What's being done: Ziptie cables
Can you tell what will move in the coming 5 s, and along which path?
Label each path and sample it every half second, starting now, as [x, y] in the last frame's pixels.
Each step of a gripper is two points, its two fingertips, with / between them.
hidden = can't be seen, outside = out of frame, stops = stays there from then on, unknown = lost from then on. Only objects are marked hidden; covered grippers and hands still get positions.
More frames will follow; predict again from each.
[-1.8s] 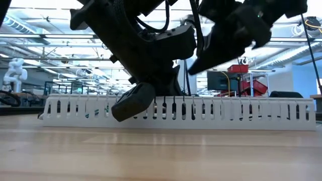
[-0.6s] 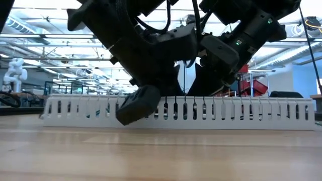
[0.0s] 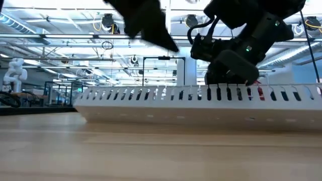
white slotted cable duct: [204, 107] [187, 100] [150, 112] [143, 111] [141, 112] [138, 112] [141, 110] stops
long white duct cover: hidden [171, 116] hidden hidden hidden hidden hidden hidden hidden hidden [179, 111]
robot's left gripper: [176, 46]/[177, 49] [173, 89]/[174, 92] [161, 90]/[162, 94] [138, 49]/[139, 52] [154, 46]/[155, 43] [103, 106]/[102, 110] [88, 98]/[87, 103] [66, 68]/[66, 72] [92, 77]/[94, 77] [126, 79]/[127, 80] [121, 80]/[122, 81]
robot's right gripper: [196, 118]/[196, 118] [194, 93]/[194, 93] [179, 60]/[182, 61] [209, 96]/[210, 93] [213, 100]/[213, 99] [217, 105]/[217, 105] [206, 98]/[206, 98] [194, 76]/[194, 75] [185, 114]/[188, 113] [187, 128]/[187, 128] [211, 105]/[211, 105]

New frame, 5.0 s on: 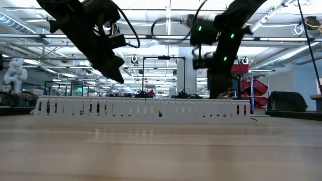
long white duct cover: [179, 111] [181, 93] [183, 94] [186, 106] hidden hidden hidden [190, 111] [192, 103] [194, 94] [194, 93]
robot's left gripper: [121, 80]/[122, 81] [143, 64]/[145, 64] [158, 83]/[159, 86] [168, 87]/[168, 93] [163, 90]/[166, 95] [160, 92]/[163, 97] [153, 97]/[155, 102] [146, 101]/[148, 107] [158, 93]/[161, 98] [166, 86]/[169, 90] [165, 108]/[166, 111]
robot's right gripper: [211, 105]/[211, 105] [218, 76]/[218, 75] [219, 68]/[219, 68] [221, 65]/[221, 65] [213, 85]/[212, 83] [206, 112]/[206, 111] [205, 124]/[205, 124] [207, 120]/[207, 120] [208, 88]/[208, 88] [207, 85]/[207, 85] [207, 84]/[207, 84]

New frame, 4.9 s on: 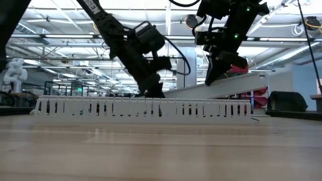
long white duct cover: [194, 94] [194, 87] [208, 71] [225, 60] [227, 69] [225, 75] [222, 63] [221, 62] [227, 64] [235, 66] [237, 66]
robot's left gripper: [166, 103]/[167, 106] [166, 103]/[166, 105] [169, 74]/[169, 77] [189, 54]/[188, 58] [189, 70]/[189, 74] [192, 67]/[192, 70] [191, 60]/[192, 63] [191, 61]/[191, 65] [159, 58]/[159, 74] [125, 72]/[124, 76] [120, 105]/[118, 112]
robot's right gripper: [206, 84]/[206, 84] [207, 81]/[207, 81] [216, 32]/[215, 34] [213, 43]/[209, 56] [192, 45]/[193, 58] [201, 66]/[201, 75] [208, 75]/[208, 80] [208, 74]/[208, 78] [225, 82]/[224, 83] [232, 84]/[229, 84] [232, 83]/[229, 83]

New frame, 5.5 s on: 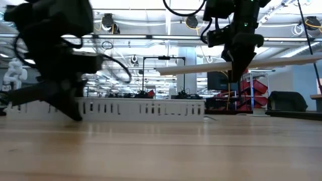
white slotted cable duct: [106, 109] [80, 109] stops
long white duct cover: [239, 65] [238, 60] [249, 81] [248, 83] [248, 88] [247, 93] [243, 95] [240, 93] [238, 98] [236, 95] [237, 95]
robot's left gripper: [80, 122]/[76, 126] [49, 96]/[42, 98] [118, 61]/[117, 60] [144, 89]/[145, 91] [145, 95]/[146, 95] [144, 117]/[146, 120] [145, 117]/[147, 120] [144, 120]/[145, 122] stops
robot's right gripper: [234, 82]/[231, 83] [238, 79]/[233, 80] [247, 100]/[239, 99] [243, 103]/[234, 100] [246, 112]/[237, 108] [240, 110]/[232, 107] [236, 122]/[228, 118] [234, 113]/[226, 109] [234, 117]/[226, 113] [237, 120]/[229, 116] [236, 114]/[228, 110]

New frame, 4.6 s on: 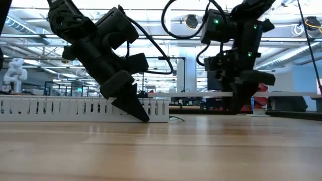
long white duct cover: [235, 94] [237, 95] [240, 95] [238, 99] [236, 94] [235, 95] [237, 96] [239, 96] [241, 93] [244, 86] [248, 82]
robot's left gripper: [143, 120]/[144, 123] [143, 121]/[144, 124] [143, 121]/[144, 124] [143, 121]/[143, 124] [140, 130]/[141, 135] [141, 131]/[141, 136] [141, 131]/[141, 137] [141, 131]/[141, 136] [141, 130]/[141, 136] [143, 109]/[143, 113] [159, 97]/[162, 99]
robot's right gripper: [233, 115]/[226, 111] [237, 114]/[228, 110] [237, 114]/[228, 111] [237, 126]/[228, 122] [236, 115]/[228, 111] [231, 118]/[223, 114] [238, 115]/[230, 112] [239, 118]/[230, 115] [239, 121]/[231, 118] [241, 105]/[234, 101] [248, 103]/[240, 100]

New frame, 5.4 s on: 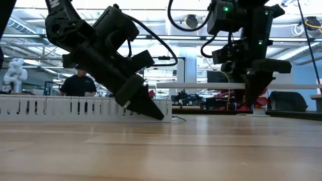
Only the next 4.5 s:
long white duct cover: [249, 86] [246, 92] [244, 98] [242, 100] [238, 100] [233, 101] [231, 103] [228, 103] [231, 103] [232, 102]
robot's right gripper: [247, 107]/[239, 104] [242, 112]/[233, 108] [244, 122]/[234, 118] [243, 122]/[233, 118] [243, 129]/[233, 124] [239, 126]/[229, 122] [239, 127]/[228, 122] [225, 103]/[214, 100] [192, 86]/[186, 86] [159, 89]/[158, 89]

